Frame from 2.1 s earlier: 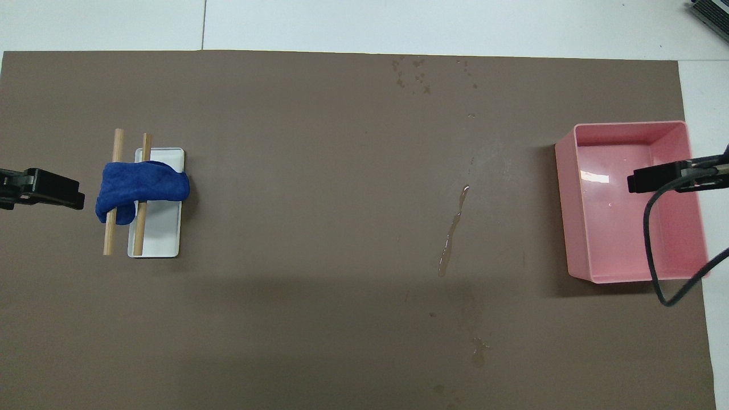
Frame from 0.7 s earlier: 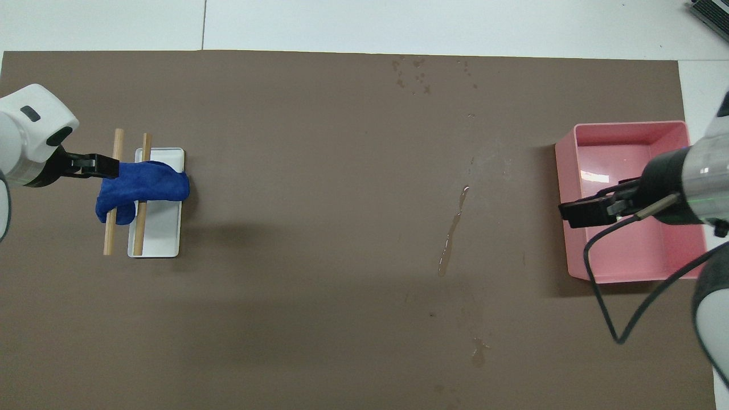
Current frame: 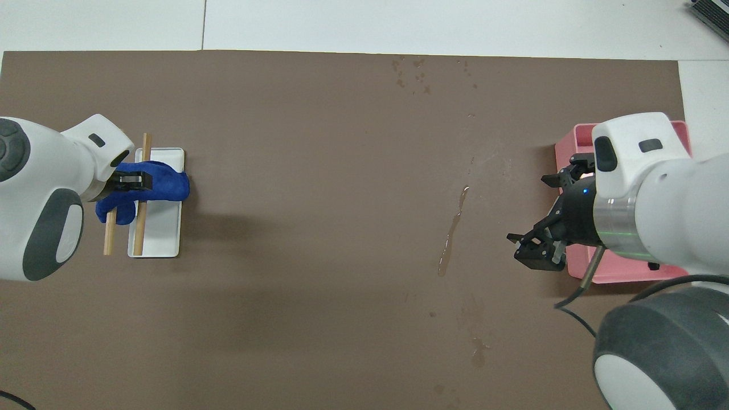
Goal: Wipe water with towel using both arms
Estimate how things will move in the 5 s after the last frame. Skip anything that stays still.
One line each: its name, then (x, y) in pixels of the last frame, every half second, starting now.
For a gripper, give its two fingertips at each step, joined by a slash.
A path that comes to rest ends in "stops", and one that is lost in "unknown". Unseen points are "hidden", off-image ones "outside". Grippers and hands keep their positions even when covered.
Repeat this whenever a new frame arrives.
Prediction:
blue towel: (140, 188) (141, 188) (141, 187) (148, 185) (223, 186) (311, 217) (332, 243) (327, 242) (326, 247) (377, 235) (434, 216)
robot's left gripper: (137, 185)/(93, 185) (129, 185)/(91, 184) (116, 183)/(104, 183) (115, 169)/(108, 171) (203, 168)/(199, 175) (295, 210)/(294, 218) (316, 247)/(314, 255) (317, 246)/(315, 254) (318, 245)/(316, 253) (293, 199)/(277, 242) (215, 163)/(170, 197)
robot's right gripper: (545, 184)/(514, 237) (477, 193)/(456, 246) (420, 205)/(402, 253) (396, 211)/(379, 259) (378, 226)/(354, 271) (361, 229)/(335, 275) (351, 218)/(324, 263) (340, 225)/(324, 252) (335, 235)/(329, 246) (375, 238)/(371, 247) (461, 202)/(458, 211)

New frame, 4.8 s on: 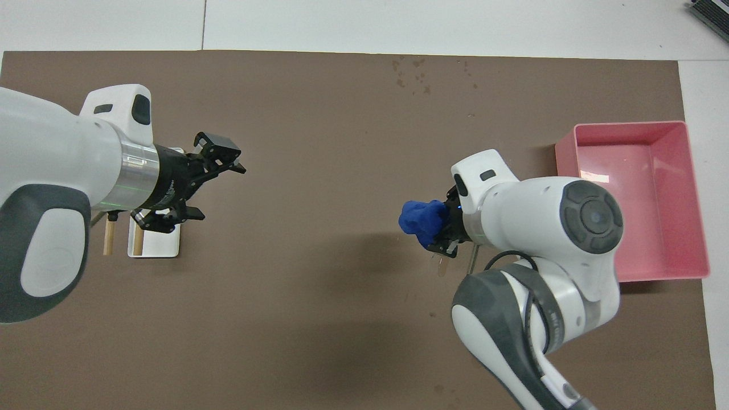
blue towel: (424, 221) (453, 205) (449, 207) (462, 198) (448, 208) (443, 224) (418, 240) (417, 251) (428, 255) (439, 247) (446, 240)
robot's left gripper: (238, 168)/(201, 212) (182, 166)/(123, 178) (132, 196)/(68, 194) (95, 194)/(32, 196) (84, 203)/(18, 205) stops
robot's right gripper: (436, 213)/(432, 222) (467, 194)/(465, 203) (462, 197)/(460, 205) (472, 185)/(471, 193) (460, 199)/(458, 207) (463, 218)/(459, 225) (427, 238)/(422, 245) (432, 250)/(427, 256) (447, 256)/(442, 262) (456, 242)/(452, 249) (473, 220)/(470, 227)

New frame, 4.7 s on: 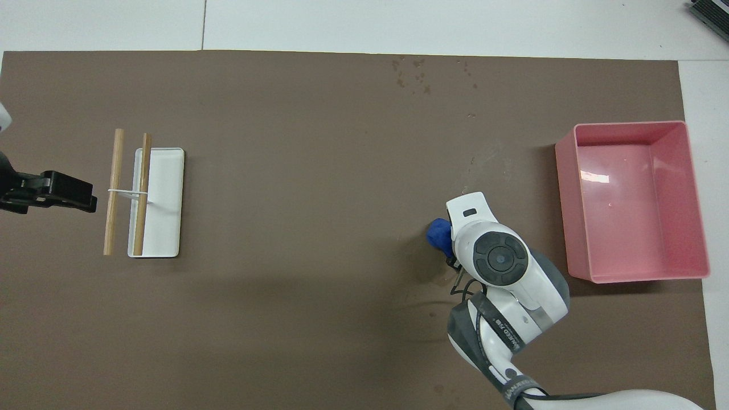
blue towel: (444, 238) (447, 242) (447, 246) (399, 267) (416, 244) (448, 234) (448, 250) (440, 269) (431, 266) (471, 236) (511, 222)
robot's right gripper: (464, 231)/(460, 239) (477, 223)/(473, 229) (459, 245)/(453, 250) (409, 272)/(402, 275) (433, 241)/(426, 245) (457, 232)/(451, 237) (458, 253)/(452, 258) (455, 274)/(449, 277) (431, 278)/(425, 282) (490, 233)/(485, 238) (521, 225)/(515, 230)

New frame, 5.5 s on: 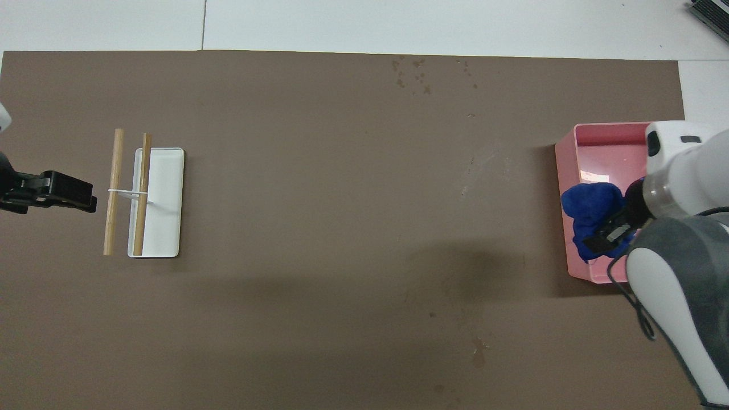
blue towel: (595, 216) (673, 187) (643, 186) (633, 192) stops
robot's right gripper: (605, 218)/(599, 225) (684, 183)/(678, 190) (654, 182)/(649, 189) (648, 190)/(643, 197) (658, 178)/(635, 207) (663, 180)/(636, 214) (652, 183)/(616, 218) (635, 190)/(586, 220) (643, 208)/(587, 233) (648, 217)/(589, 230) (666, 198)/(606, 204)

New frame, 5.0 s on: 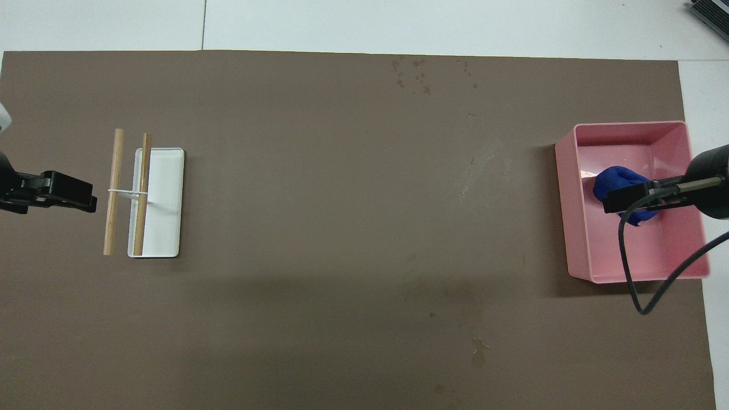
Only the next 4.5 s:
robot's right gripper: (667, 198)/(607, 205) (648, 194)/(589, 201) (648, 193)/(590, 200) (654, 193)/(596, 199) (667, 192)/(607, 197) (686, 188)/(624, 193) (692, 188)/(630, 192) (699, 187)/(637, 193) (705, 188)/(644, 193) (708, 188)/(647, 194)

